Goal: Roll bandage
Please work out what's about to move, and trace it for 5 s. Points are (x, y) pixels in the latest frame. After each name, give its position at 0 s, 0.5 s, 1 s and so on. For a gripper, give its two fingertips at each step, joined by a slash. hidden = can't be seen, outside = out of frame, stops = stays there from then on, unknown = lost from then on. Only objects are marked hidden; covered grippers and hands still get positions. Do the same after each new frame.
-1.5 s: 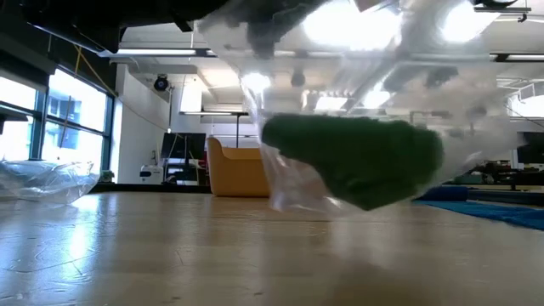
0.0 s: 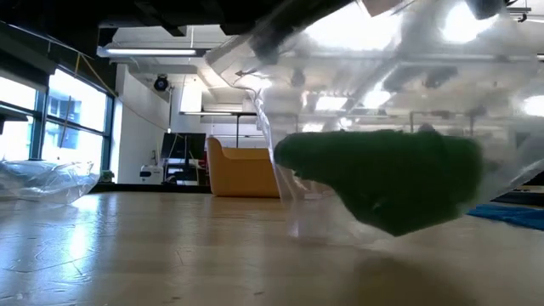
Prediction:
clear zip bag: (384, 102) (371, 121) (357, 140) (361, 148) (382, 157) (382, 149) (380, 156) (377, 162) (373, 166) stops
green rolled bandage: (387, 175) (360, 188) (333, 201) (341, 210) (395, 200) (393, 208) (385, 212) (377, 215) (370, 216) (368, 216) (372, 217)
robot's left gripper: outside outside (369, 31)/(369, 31) (370, 33)/(370, 33) (369, 35)/(369, 35) (370, 39)/(370, 39) (370, 43)/(370, 43) (368, 69)/(368, 69) (364, 78)/(364, 78) stops
robot's right gripper: outside outside outside (386, 6)/(383, 10) (355, 19)/(354, 21) outside (363, 25)/(362, 28) (345, 29)/(340, 42) (380, 24)/(372, 34) (342, 55)/(342, 55) (383, 1)/(371, 20)

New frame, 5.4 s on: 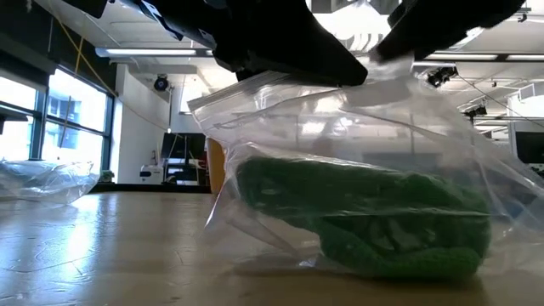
clear zip bag: (376, 168) (376, 172) (379, 167) (372, 172) (352, 150) (342, 134) (350, 119) (350, 124) (352, 125) (354, 124) (355, 121)
green rolled bandage: (372, 217) (374, 218) (378, 218) (371, 220) (345, 204) (330, 195) (341, 181) (344, 189) (346, 193) (349, 193) (351, 191)
robot's left gripper: (365, 79)/(365, 79) (364, 80)/(364, 80) (367, 78)/(367, 78) (366, 79)/(366, 79) (377, 46)/(386, 35) (384, 17)/(395, 4) outside (367, 9)/(367, 8) (365, 14)/(365, 14) (365, 13)/(367, 9) outside
robot's right gripper: (377, 55)/(374, 58) (350, 56)/(348, 58) (392, 21)/(377, 42) (377, 43)/(372, 49) (399, 33)/(399, 34) (396, 11)/(396, 11) outside outside outside outside outside

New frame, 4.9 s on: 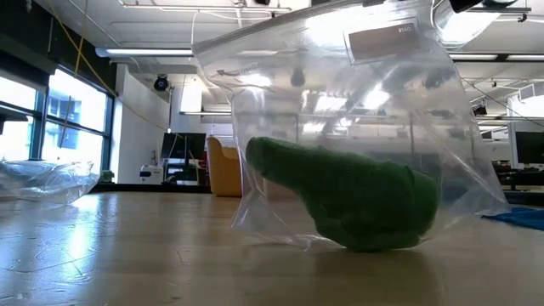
clear zip bag: (355, 123) (353, 110) (352, 96) (351, 87) (356, 95) (357, 104) (355, 110) (360, 111) (364, 111) (347, 105) (335, 120)
green rolled bandage: (351, 194) (353, 178) (355, 162) (358, 151) (364, 162) (371, 173) (374, 180) (376, 181) (380, 182) (368, 178) (349, 184)
robot's left gripper: outside outside outside outside outside outside outside outside outside (186, 38)/(184, 35) (239, 7)/outside
robot's right gripper: outside outside outside outside outside outside outside outside outside outside (357, 1)/(357, 1)

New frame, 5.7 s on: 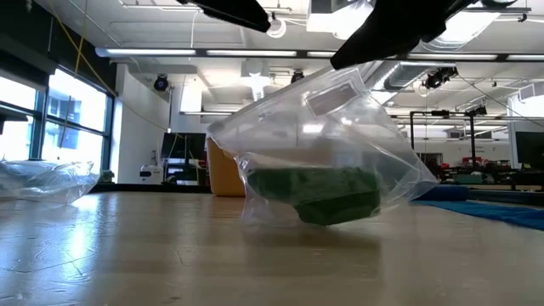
clear zip bag: (321, 149) (296, 129) (304, 109) (248, 89) (253, 94) (241, 139) (236, 157) stops
green rolled bandage: (319, 194) (299, 184) (304, 163) (251, 129) (261, 118) hidden hidden hidden hidden hidden hidden
blue bandage: (476, 206) (476, 206) (476, 206) (476, 206) (476, 206) (476, 206) (476, 206) (476, 206) (476, 206) (520, 205) hidden
robot's left gripper: (270, 25)/(267, 19) (277, 50)/(279, 39) (269, 71)/(271, 66) (229, 61)/(229, 61) (240, 78)/(240, 78) (221, 126)/(225, 124) (228, 85)/(238, 78) (246, 68)/(250, 48) (272, 119)/(275, 94) (285, 99)/(288, 72) (290, 89)/(294, 61)
robot's right gripper: (333, 63)/(333, 63) (326, 32)/(326, 32) (328, 0)/(328, 0) outside outside outside outside (495, 87)/(492, 95) outside outside outside

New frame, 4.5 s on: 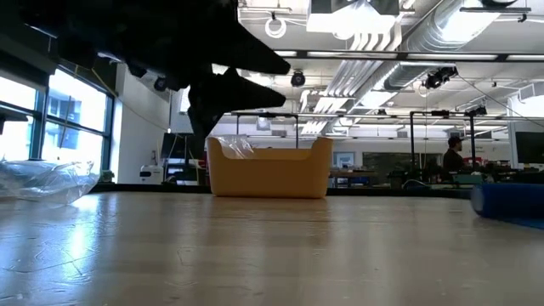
blue bandage: (520, 205) hidden hidden hidden hidden hidden (485, 101) (448, 76) (443, 52) (435, 53) (427, 55)
robot's left gripper: (285, 99)/(288, 72) (290, 89)/(294, 61) (290, 90)/(294, 63) (291, 91)/(295, 64) (291, 91)/(295, 64) (284, 71)/(280, 44) outside outside outside outside outside
robot's right gripper: outside outside outside outside outside outside (486, 58)/(466, 68) outside outside outside outside

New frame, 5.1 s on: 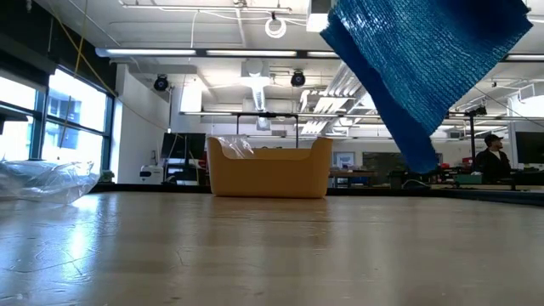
blue bandage: (425, 55) (425, 55) (425, 55) (438, 51) (435, 61) (442, 52) (399, 72) (326, 133) (304, 174) (310, 192) (327, 196)
robot's left gripper: outside outside outside outside outside outside (326, 12)/(326, 12) (267, 55)/(267, 55) (250, 152)/(250, 152) (249, 163)/(253, 163) (232, 196)/(238, 196)
robot's right gripper: outside outside outside outside outside outside outside (477, 104)/(468, 117) (357, 110)/(352, 121) (312, 187)/(309, 183) (337, 223)/(336, 222)

